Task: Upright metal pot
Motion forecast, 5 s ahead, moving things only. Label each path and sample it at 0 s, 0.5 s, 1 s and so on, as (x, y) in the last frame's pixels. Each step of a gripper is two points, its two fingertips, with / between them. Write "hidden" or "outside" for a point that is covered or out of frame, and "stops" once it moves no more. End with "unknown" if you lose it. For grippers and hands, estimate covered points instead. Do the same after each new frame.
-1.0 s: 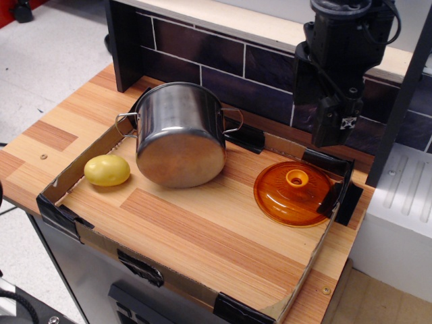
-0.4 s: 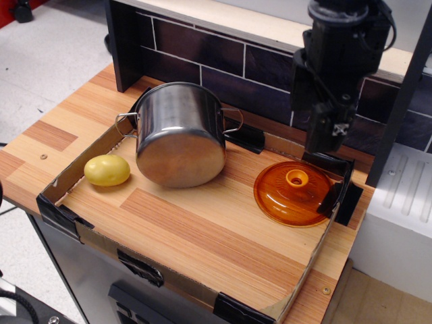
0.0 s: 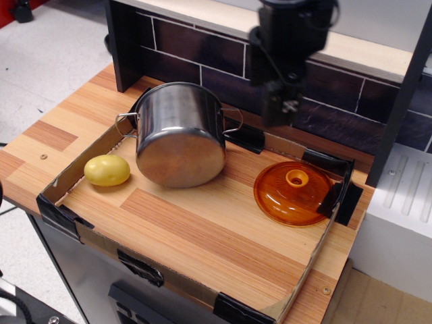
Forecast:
metal pot: (180, 134) (180, 134) (180, 134) (180, 134) (178, 135) (179, 137) (179, 135) (187, 149) (175, 163) (182, 174) (194, 179)
black robot gripper: (272, 126)/(257, 85) (252, 135)/(238, 95) (241, 144)/(228, 105) (240, 145)/(229, 111) (240, 138)/(232, 122) (235, 130)/(229, 121) (232, 117)/(226, 110) (224, 135)/(220, 128) (201, 162)/(197, 155) (199, 181)/(196, 173) (215, 196)/(208, 176)

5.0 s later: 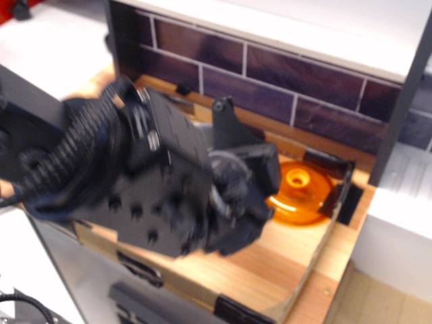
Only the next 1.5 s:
metal pot: (194, 179) (187, 190) (197, 189) (197, 189)
black robot gripper: (215, 196)/(208, 176) (223, 184)/(206, 151) (250, 167)/(231, 126) (257, 87)/(238, 49)

